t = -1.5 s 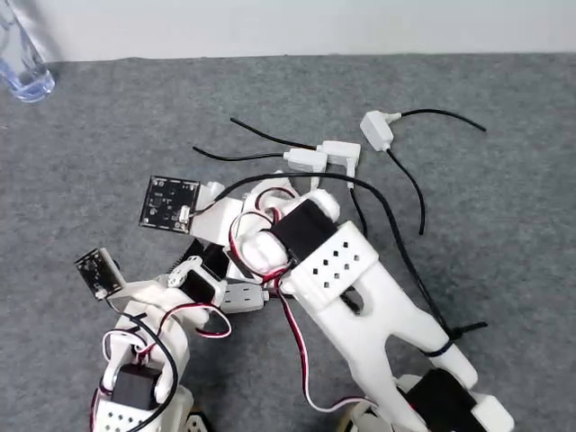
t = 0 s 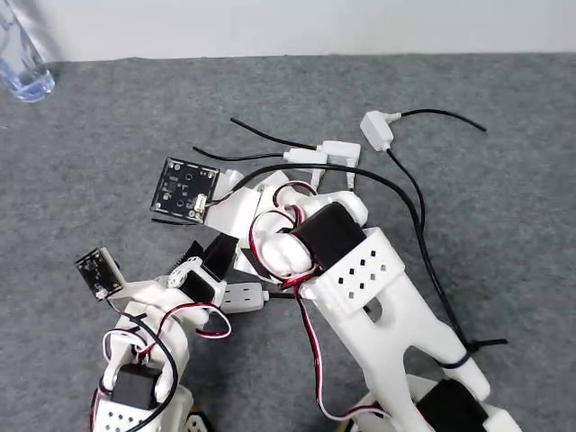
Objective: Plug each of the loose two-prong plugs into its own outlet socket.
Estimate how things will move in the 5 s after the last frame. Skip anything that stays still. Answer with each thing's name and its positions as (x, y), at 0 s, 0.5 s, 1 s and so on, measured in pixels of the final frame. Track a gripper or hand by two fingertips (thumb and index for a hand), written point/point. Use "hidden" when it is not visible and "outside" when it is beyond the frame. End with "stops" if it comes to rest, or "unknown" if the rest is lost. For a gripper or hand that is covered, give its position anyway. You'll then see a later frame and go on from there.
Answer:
white outlet socket with black cord: (240, 298) (240, 298) (240, 298) (239, 298) (237, 299) (234, 300) (231, 301) (226, 301) (232, 306) (240, 307) (242, 306)
left gripper: (196, 240)/(230, 230) (140, 264)/(172, 241) (84, 288)/(114, 251) (61, 297)/(94, 258) (59, 296)/(98, 262) stops
right gripper: (245, 263)/(257, 247) (237, 272)/(247, 255) (229, 281)/(237, 264) (225, 290)/(232, 273) (224, 300)/(230, 283) (222, 301)/(229, 284) (220, 304)/(227, 287) (215, 305)/(221, 288) (221, 311)/(227, 293) (229, 313)/(234, 295) (231, 311)/(236, 293)

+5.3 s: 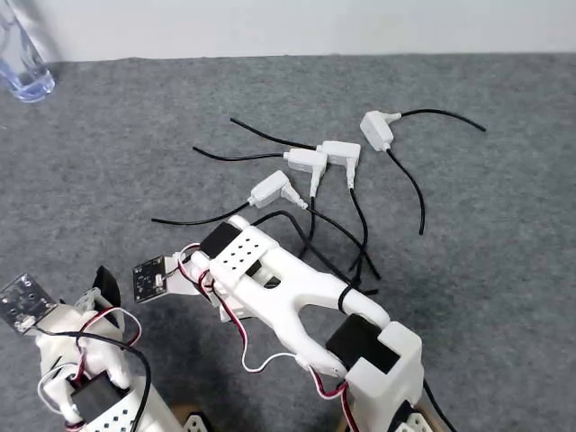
white outlet socket with black cord: (242, 307) (245, 317) (242, 315) (242, 300) (244, 259) (289, 157) (347, 98) (337, 129) (333, 115) stops
left gripper: (62, 299)/(101, 266) (62, 299)/(101, 266) (62, 299)/(101, 266) (62, 299)/(101, 266) (62, 299)/(101, 266) (62, 299)/(101, 266) (62, 299)/(101, 266) (62, 299)/(101, 266) (86, 274)/(131, 249) (78, 219)/(144, 202) (32, 231)/(115, 215)
right gripper: (231, 312)/(236, 294) (235, 322)/(239, 304) (231, 321)/(236, 303) (231, 307)/(236, 289) (231, 261)/(237, 243) (275, 152)/(287, 138) (335, 93)/(350, 80) (324, 121)/(340, 108) (324, 112)/(347, 93) (355, 88)/(410, 52) (443, 45)/(520, 13)
human hand: outside outside outside outside outside outside (436, 430)/(419, 423) (364, 429)/(360, 411) outside outside outside

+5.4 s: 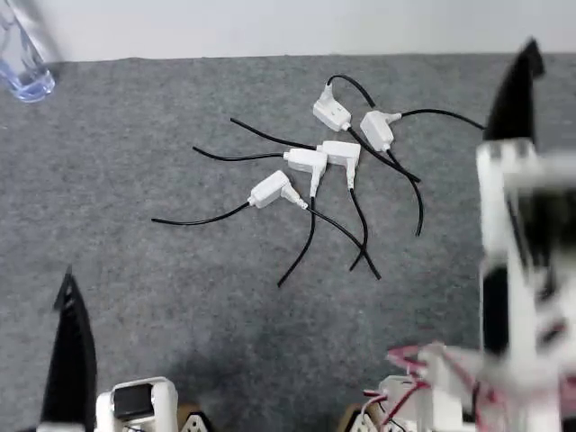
left gripper: (0, 293)/(69, 269) (0, 299)/(82, 276) (35, 276)/(117, 258) (97, 256)/(162, 246) (127, 276)/(183, 267) (141, 291)/(196, 282) (147, 294)/(202, 286) stops
right gripper: (533, 39)/(574, 45) outside outside (429, 271)/(494, 262) (397, 270)/(453, 253) (368, 272)/(421, 256) (348, 280)/(400, 263) (340, 284)/(392, 266) stops

